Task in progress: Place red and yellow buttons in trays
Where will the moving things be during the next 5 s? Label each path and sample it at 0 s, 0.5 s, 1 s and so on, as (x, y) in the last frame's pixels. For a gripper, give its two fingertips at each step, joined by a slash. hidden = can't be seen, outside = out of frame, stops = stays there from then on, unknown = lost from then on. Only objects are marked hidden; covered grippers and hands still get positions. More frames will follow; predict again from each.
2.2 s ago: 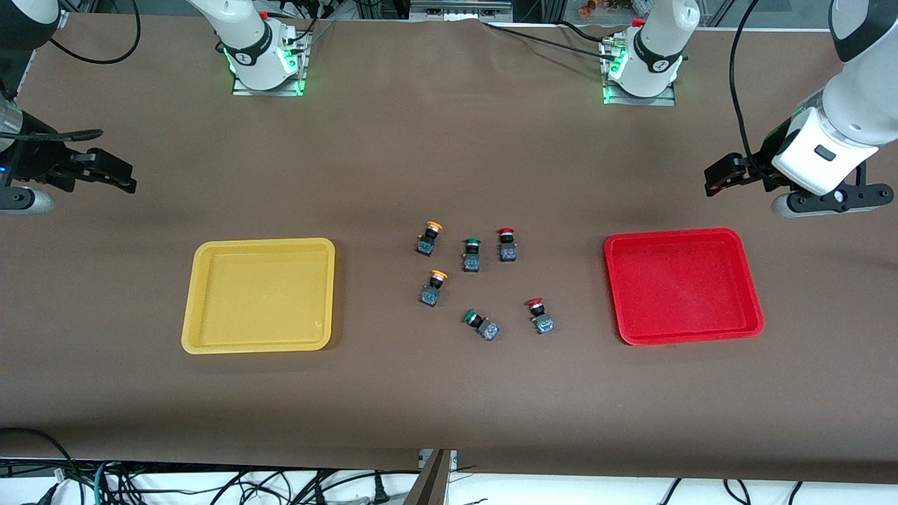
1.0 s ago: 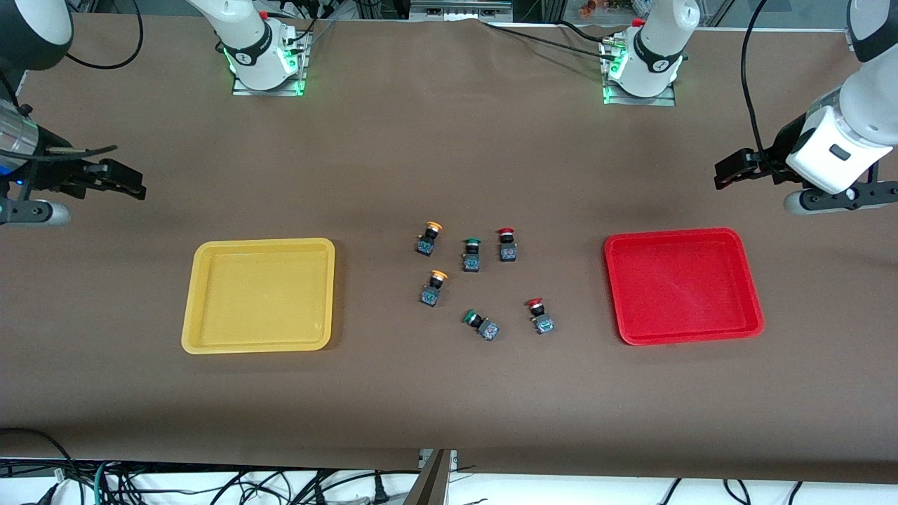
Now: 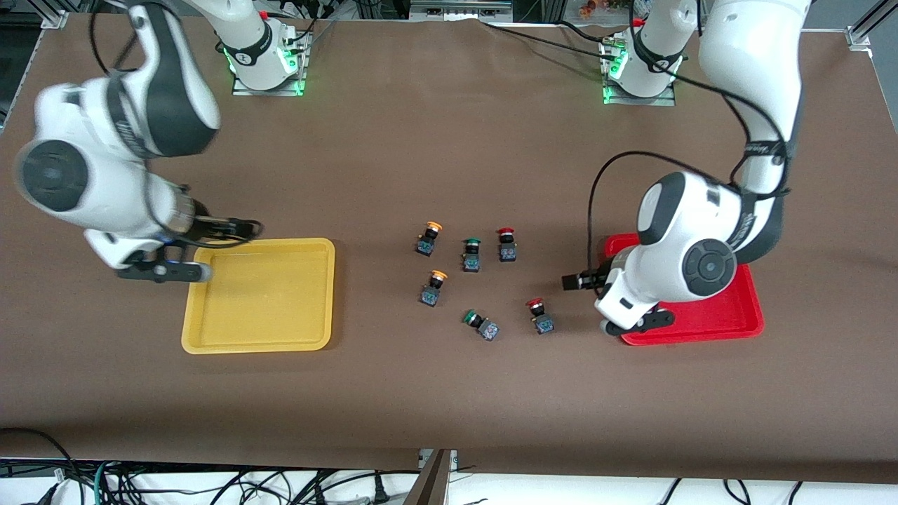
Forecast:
yellow push button: (428, 238) (428, 238) (428, 238) (428, 238) (428, 239) (428, 241) (355, 258) (246, 284) (231, 285) (234, 286) hidden
red push button: (540, 316) (540, 316) (540, 316) (540, 316) (569, 311) (643, 300) (659, 295) (649, 293) stops
robot's left gripper: (570, 280)/(610, 274) (537, 319)/(572, 309) (526, 325)/(559, 316) (530, 325)/(545, 321) (551, 321)/(567, 316) (635, 303)/(652, 299) (658, 304)/(675, 301) (641, 299)/(659, 297) (641, 289)/(679, 287) (570, 251)/(610, 246) (502, 249)/(539, 244)
robot's right gripper: (195, 234)/(243, 237) (299, 238)/(340, 251) (378, 233)/(413, 250) (408, 236)/(441, 251) (407, 243)/(441, 253) (417, 250)/(432, 253) (356, 265)/(372, 268) (237, 296)/(255, 298) (220, 295)/(236, 297) (214, 304)/(242, 307) (249, 309)/(286, 318)

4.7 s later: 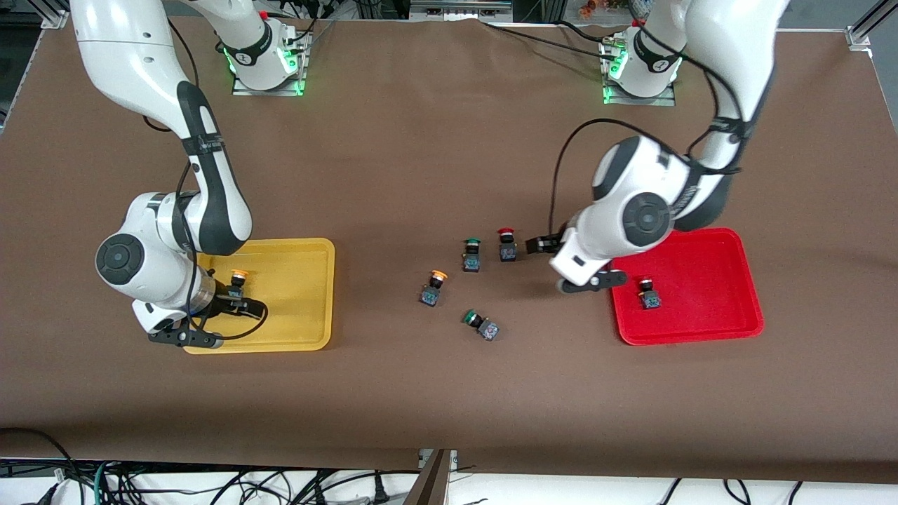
yellow push button: (434, 288) (434, 288) (434, 288) (434, 288) (435, 288) (437, 289) (388, 294) (319, 290) (285, 285) stops
red push button: (507, 244) (507, 244) hidden hidden (581, 243) (689, 262) (711, 291) (707, 296) stops
robot's left gripper: (534, 248)/(573, 243) (497, 250)/(532, 245) (493, 245)/(524, 241) (506, 251)/(522, 248) (570, 248)/(589, 247) (679, 259)/(698, 260) (703, 291)/(722, 293) (696, 297)/(717, 299) (714, 290)/(757, 293) (778, 257)/(837, 257) (795, 219)/(852, 221)
robot's right gripper: (219, 311)/(257, 316) (285, 303)/(320, 317) (361, 294)/(393, 313) (393, 292)/(426, 309) (408, 291)/(441, 307) (421, 294)/(440, 302) (380, 302)/(397, 307) (286, 302)/(303, 303) (278, 290)/(294, 291) (256, 291)/(289, 292) (181, 272)/(228, 269)

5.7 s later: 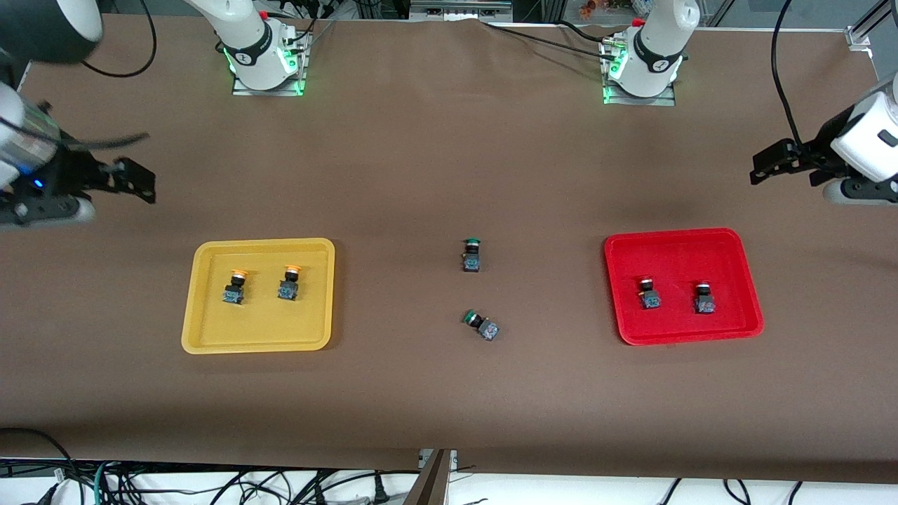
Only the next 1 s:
robot's right gripper: (92, 204)/(150, 199) (77, 161)/(137, 157) (83, 158)/(139, 154)

